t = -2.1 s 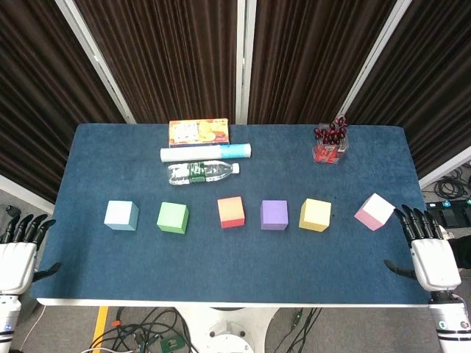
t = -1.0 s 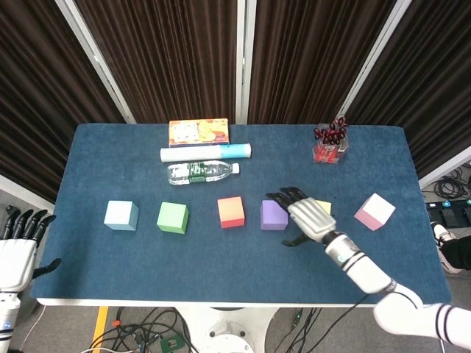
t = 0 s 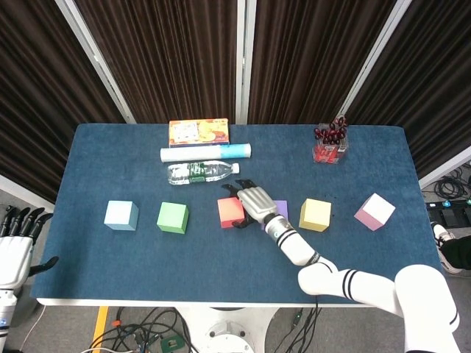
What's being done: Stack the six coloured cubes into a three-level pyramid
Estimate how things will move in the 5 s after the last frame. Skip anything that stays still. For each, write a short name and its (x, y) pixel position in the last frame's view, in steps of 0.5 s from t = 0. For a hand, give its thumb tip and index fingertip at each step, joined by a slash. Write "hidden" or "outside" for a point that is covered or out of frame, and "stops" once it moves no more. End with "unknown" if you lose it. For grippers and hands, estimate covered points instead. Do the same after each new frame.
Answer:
purple cube: (274, 215) (274, 215) (274, 215) (274, 215) (274, 215) (272, 214) (266, 214) (262, 214) stops
left robot hand: (58, 258)/(52, 215) (59, 258)/(54, 215) (60, 258)/(54, 215) (61, 257)/(57, 214) (64, 257)/(61, 213) (65, 258)/(61, 214) (65, 259)/(61, 214) stops
right robot hand: (233, 223)/(222, 186) (233, 221)/(227, 190) (235, 227)/(230, 192) (261, 225)/(253, 182) (278, 230)/(267, 188) (270, 227)/(261, 188) (262, 225)/(254, 187) (258, 225)/(249, 188) stops

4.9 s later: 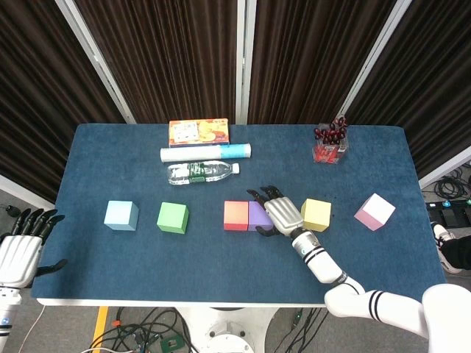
green cube: (173, 218) (173, 218) (173, 218) (173, 218) (173, 218) (173, 218) (179, 214) (195, 212) (206, 213) (210, 213) (211, 213)
left robot hand: (67, 260)/(64, 216) (67, 260)/(65, 216) (78, 255)/(80, 212) (119, 242)/(135, 200) (147, 232)/(167, 195) (161, 229)/(181, 196) (172, 225)/(185, 195) (188, 224)/(199, 194) (200, 225)/(211, 195) (204, 225)/(215, 195) (205, 225)/(216, 195)
right robot hand: (256, 228)/(247, 190) (255, 229)/(246, 193) (267, 225)/(258, 187) (313, 200)/(310, 155) (330, 199)/(329, 155) (332, 200)/(333, 156) (334, 198)/(336, 155) (337, 200)/(339, 156) (340, 201)/(343, 156) stops

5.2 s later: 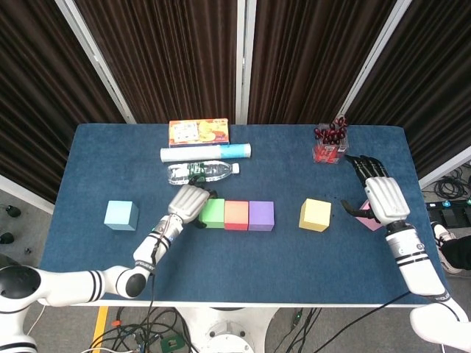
left robot hand: (206, 225)/(216, 196) (207, 226)/(218, 196) (208, 226)/(219, 196) (209, 228)/(222, 196) (197, 225)/(211, 189) (166, 216)/(178, 173) (96, 218)/(96, 174) (99, 224)/(101, 179) (108, 227)/(114, 186) (113, 229)/(120, 191) (123, 226)/(127, 194)
right robot hand: (342, 201)/(345, 156) (342, 201)/(345, 156) (343, 200)/(345, 156) (343, 201)/(346, 156) (346, 204)/(349, 159) (350, 211)/(353, 168) (341, 232)/(345, 183) (323, 231)/(324, 183) (329, 223)/(332, 173) (333, 217)/(338, 166) (336, 214)/(343, 163)

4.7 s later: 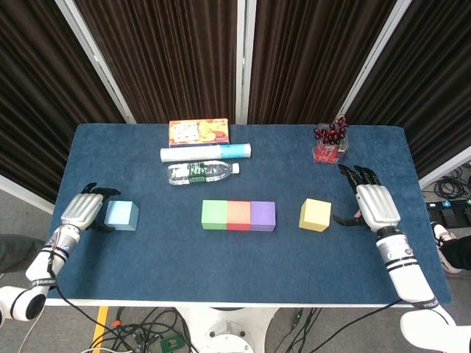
light blue cube: (121, 215) (135, 212) (177, 207) (215, 208) (226, 206) stops
left robot hand: (114, 229)/(120, 193) (128, 224)/(132, 195) (169, 219)/(175, 186) (206, 219)/(214, 186) (218, 218)/(227, 184) (219, 217)/(230, 181) (219, 221)/(237, 184) (217, 219)/(238, 185) (217, 218)/(237, 188) (220, 218)/(236, 186) (221, 219)/(236, 187)
right robot hand: (333, 216)/(339, 165) (338, 213)/(346, 161) (346, 211)/(355, 159) (351, 210)/(362, 157) (354, 211)/(365, 157) (353, 211)/(365, 157) (351, 211)/(363, 157) (350, 211)/(362, 158) (351, 211)/(363, 157) stops

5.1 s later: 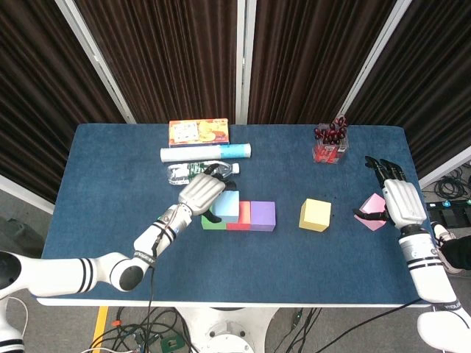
left robot hand: (221, 220)/(236, 187) (222, 221)/(237, 188) (222, 221)/(237, 188) (221, 221)/(238, 187) (221, 223)/(240, 186) (226, 221)/(244, 182) (223, 222)/(241, 181) (167, 199)/(177, 154) (146, 201)/(153, 156) (141, 202)/(147, 156) (138, 201)/(143, 155)
right robot hand: (353, 210)/(366, 157) (354, 210)/(366, 157) (354, 210)/(366, 157) (354, 210)/(366, 157) (355, 210)/(368, 157) (357, 210)/(370, 157) (355, 217)/(367, 165) (340, 229)/(347, 184) (320, 228)/(321, 184) (313, 228)/(311, 185) (311, 226)/(306, 184)

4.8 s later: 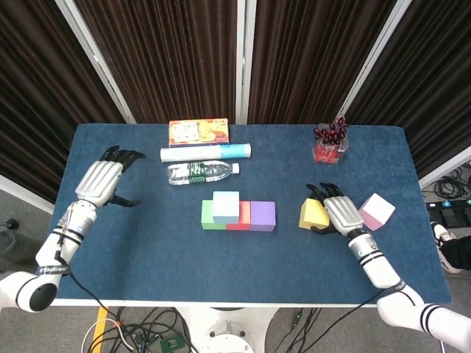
yellow cube: (315, 215) (316, 213) (296, 208) (272, 207) (258, 207) (255, 208) (254, 208) stops
left robot hand: (140, 202)/(145, 156) (136, 199)/(141, 153) (134, 197)/(138, 151) (132, 196)/(136, 150) (131, 196)/(134, 150) (131, 196)/(134, 150) stops
right robot hand: (311, 228)/(306, 185) (313, 224)/(307, 183) (294, 221)/(282, 177) (270, 220)/(255, 176) (256, 220)/(240, 178) (253, 220)/(236, 178) (252, 220)/(235, 178) (250, 220)/(234, 177) (250, 219)/(234, 178) stops

